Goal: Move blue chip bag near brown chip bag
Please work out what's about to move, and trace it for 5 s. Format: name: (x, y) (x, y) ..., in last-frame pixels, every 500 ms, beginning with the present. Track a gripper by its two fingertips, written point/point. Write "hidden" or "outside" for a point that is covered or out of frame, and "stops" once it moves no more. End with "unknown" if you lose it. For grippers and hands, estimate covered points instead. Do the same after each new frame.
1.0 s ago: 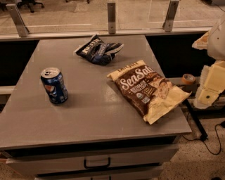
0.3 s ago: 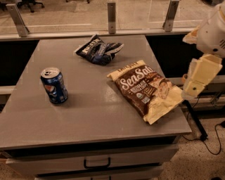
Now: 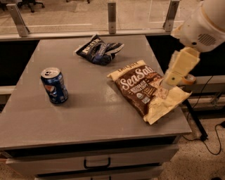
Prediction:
blue chip bag: (99, 51) (99, 51) (99, 51) (99, 51) (99, 51) (99, 50) (98, 48) (97, 46) (104, 43) (114, 48) (124, 53)
robot gripper: (166, 88)/(162, 84) (147, 76)/(144, 72) (146, 74)/(143, 70) (132, 70)/(129, 66) (118, 65)/(116, 61) (109, 61)/(106, 57) (106, 57)/(104, 53) (104, 53)/(102, 49) (108, 47)/(106, 44) (117, 52)/(115, 49) (127, 57)/(124, 54)

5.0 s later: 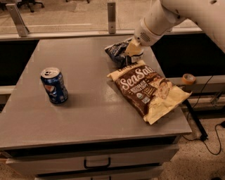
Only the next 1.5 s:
robot gripper: (127, 57)/(124, 54) (127, 63)/(125, 58) (128, 67)/(125, 62) (129, 69)/(126, 64)

